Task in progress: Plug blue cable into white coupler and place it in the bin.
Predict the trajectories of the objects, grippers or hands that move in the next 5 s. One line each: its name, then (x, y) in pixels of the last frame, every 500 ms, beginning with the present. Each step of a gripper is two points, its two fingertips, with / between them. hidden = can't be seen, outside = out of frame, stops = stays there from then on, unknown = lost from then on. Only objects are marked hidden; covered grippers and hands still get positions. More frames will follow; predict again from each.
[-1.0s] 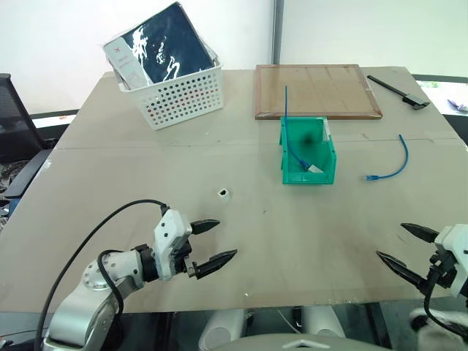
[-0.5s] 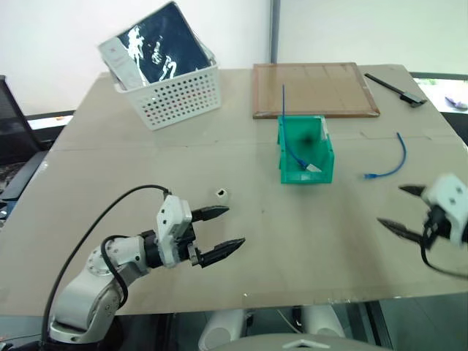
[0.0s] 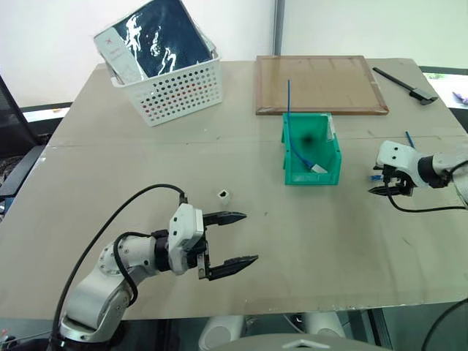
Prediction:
blue network cable: (395, 165) (401, 168) (349, 205) (315, 202) (315, 202) (315, 202) (348, 174) (371, 151) (375, 151) (361, 160) (373, 149)
left gripper: (247, 216)/(259, 257) (249, 214)/(263, 256) (245, 210)/(259, 248) (246, 207)/(258, 242) (270, 193)/(276, 227) (279, 208)/(282, 222) (300, 186)/(302, 197) (316, 167)/(317, 175) (317, 166)/(318, 175) (306, 178)/(308, 186) (249, 166)/(261, 195)
right gripper: (373, 168)/(368, 191) (377, 175)/(374, 181) (318, 212)/(316, 223) (279, 203)/(280, 235) (347, 220)/(326, 257) (364, 223)/(338, 257) (351, 203)/(328, 218) (336, 178)/(317, 175) (323, 163)/(319, 164) (312, 175)/(308, 178) (324, 167)/(320, 170)

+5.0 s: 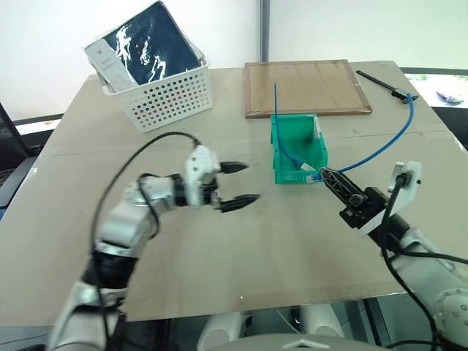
blue network cable: (373, 149) (377, 148) (374, 150) (367, 153) (331, 152) (294, 151) (272, 150) (271, 151) (270, 152) (263, 160) (238, 128)
white coupler: hidden (223, 195) (223, 195) (228, 194) (250, 197) (273, 201) (287, 203) (288, 203) (289, 203) (288, 205) (276, 170)
left gripper: (249, 166)/(261, 195) (217, 181)/(233, 203) (214, 186)/(230, 204) (225, 191)/(234, 198) (248, 195)/(255, 202) (271, 198)/(276, 207) (285, 200)/(289, 210) (286, 200)/(290, 210) (287, 200)/(291, 210) (287, 200)/(291, 210) (279, 170)/(282, 175)
right gripper: (324, 167)/(320, 170) (329, 170)/(325, 173) (329, 173)/(326, 175) (326, 176)/(323, 179) (310, 181)/(307, 185) (293, 186)/(292, 191) (284, 189)/(283, 196) (285, 189)/(284, 196) (286, 189)/(285, 196) (281, 189)/(282, 201) (349, 170)/(321, 200)

